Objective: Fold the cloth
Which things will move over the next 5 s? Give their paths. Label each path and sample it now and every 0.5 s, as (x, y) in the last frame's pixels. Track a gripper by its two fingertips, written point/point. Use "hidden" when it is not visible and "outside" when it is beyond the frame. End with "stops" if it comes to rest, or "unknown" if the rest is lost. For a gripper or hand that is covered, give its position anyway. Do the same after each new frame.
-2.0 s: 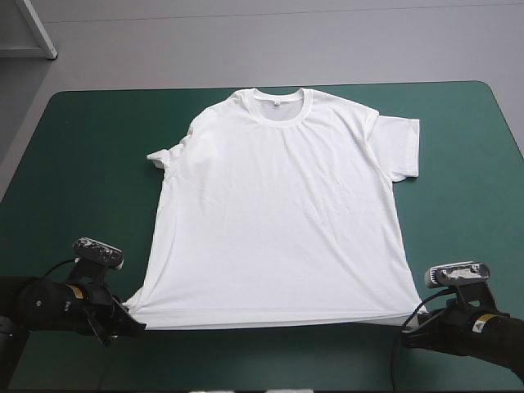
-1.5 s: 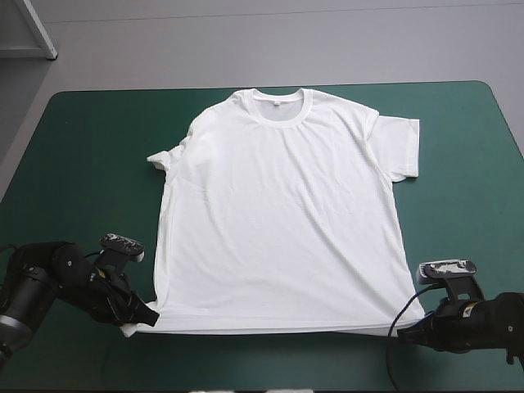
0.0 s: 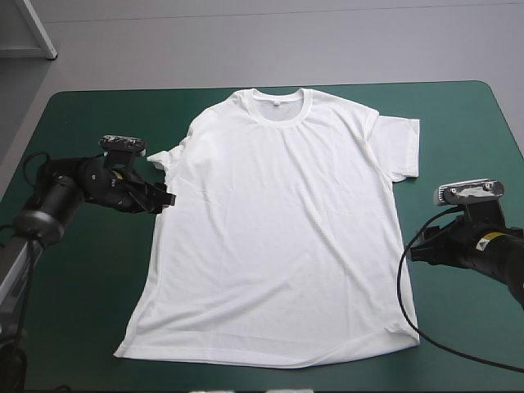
white t-shirt: (281, 233) (281, 233) (281, 233) (281, 233) (281, 233) (280, 231) (273, 217) (256, 164) (249, 134) (258, 138) (266, 86)
left gripper: (165, 207)/(152, 194) (172, 195)/(159, 184) (171, 194)/(162, 187) (170, 194)/(166, 190) (169, 193)/(167, 191) (168, 190)/(166, 187) (153, 164)/(151, 160) (94, 103)/(92, 99) (49, 51)/(47, 46) (87, 48)/(84, 44) (111, 32)/(109, 28)
right gripper: (416, 256)/(427, 236) (414, 253)/(425, 233) (402, 238)/(412, 220) (390, 222)/(399, 207) (383, 212)/(391, 200) (387, 200)/(389, 196) (396, 170)/(398, 166) (425, 117)/(427, 112) (448, 79)/(450, 74) (433, 66)/(434, 62) (420, 39)/(421, 35)

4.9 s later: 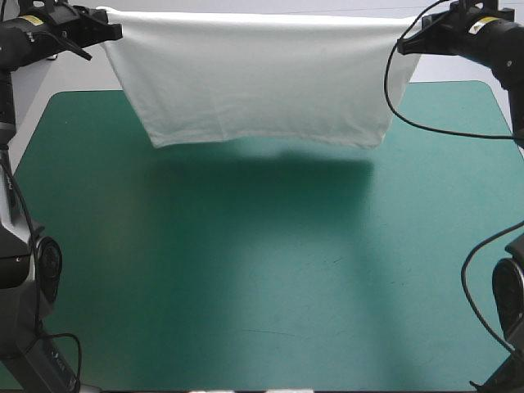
white t-shirt: (264, 78) (273, 122) (282, 166) (285, 218) (283, 245) stops
left gripper: (106, 18)/(103, 14) (135, 90)/(133, 86) (143, 168)/(141, 165) (134, 258)/(133, 255) (134, 283)/(130, 276) (148, 252)/(137, 237) (165, 232)/(153, 221) (165, 235)/(153, 223) (165, 235)/(153, 223) (165, 234)/(153, 223) (156, 247)/(145, 232)
right gripper: (422, 25)/(423, 20) (411, 98)/(413, 95) (414, 188)/(416, 184) (424, 263)/(426, 259) (422, 292)/(426, 282) (420, 269)/(430, 252) (424, 229)/(434, 213) (420, 231)/(427, 216) (424, 224)/(426, 221) (426, 214)/(428, 211) (393, 214)/(394, 210)

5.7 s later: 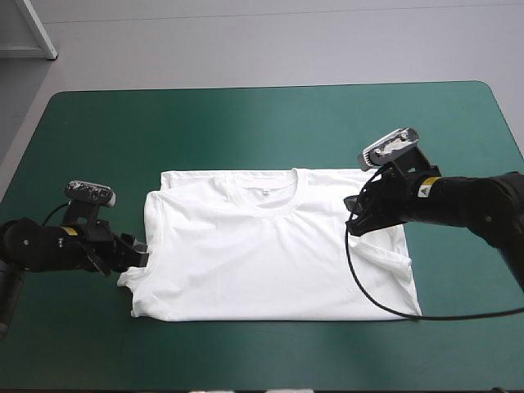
white t-shirt: (275, 247) (275, 247) (275, 247) (275, 247) (275, 247) (275, 247) (277, 254) (278, 256) (277, 240) (276, 226) (279, 219)
left gripper: (145, 263)/(134, 246) (145, 285)/(135, 268) (146, 308)/(136, 290) (143, 312)/(138, 304) (139, 312)/(138, 309) (139, 312)/(138, 309) (134, 311)/(132, 307) (126, 298)/(124, 294) (124, 252)/(123, 248) (143, 215)/(141, 212) (159, 194)/(157, 191)
right gripper: (350, 214)/(350, 209) (362, 237)/(358, 225) (373, 259)/(366, 240) (391, 292)/(389, 271) (400, 318)/(401, 297) (396, 318)/(397, 309) (404, 322)/(405, 318) (417, 320)/(418, 316) (412, 278)/(413, 274) (393, 226)/(394, 222) (391, 201)/(392, 198)

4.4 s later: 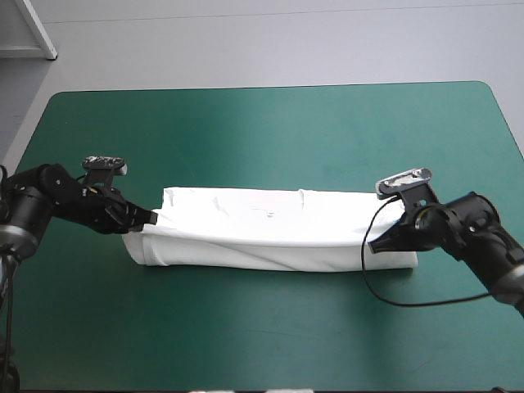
white t-shirt: (275, 228) (278, 220) (280, 217) (279, 218) (279, 218) (279, 218) (279, 218) (280, 217) (279, 216) (265, 212) (244, 206)
left gripper: (138, 223)/(136, 219) (157, 195)/(155, 192) (162, 191)/(160, 188) (170, 188)/(158, 179) (215, 205)/(207, 199) (259, 223)/(255, 219) (276, 229)/(273, 227) (276, 229)/(273, 227) (276, 229)/(273, 227) (249, 211)/(246, 209) (207, 184)/(204, 181)
right gripper: (394, 235)/(395, 231) (391, 203)/(391, 199) (393, 199)/(395, 195) (397, 188)/(404, 173) (406, 193)/(413, 179) (415, 198)/(423, 185) (404, 208)/(408, 192) (394, 214)/(395, 201) (394, 207)/(395, 200) (360, 190)/(361, 185) (308, 169)/(309, 164)

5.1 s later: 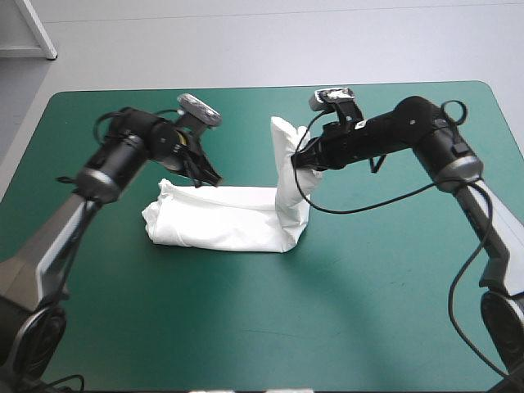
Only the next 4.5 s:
white t-shirt: (241, 205) (218, 209) (214, 216) (214, 216) (214, 216) (214, 216) (240, 212) (293, 203) (361, 202) (431, 204)
left gripper: (200, 179)/(197, 177) (102, 144)/(100, 142) (98, 143)/(96, 141) (100, 144)/(98, 141) (104, 144)/(101, 141) (108, 143)/(106, 140) (111, 143)/(108, 140) (111, 143)/(109, 141) (114, 145)/(111, 142) (117, 147)/(115, 144)
right gripper: (300, 165)/(300, 160) (219, 185)/(219, 180) (188, 210)/(188, 205) (212, 193)/(209, 181) (238, 191)/(234, 176) (266, 207)/(265, 196) (297, 202)/(297, 197) (345, 189)/(345, 185) (413, 188)/(413, 184) (485, 192)/(486, 188)

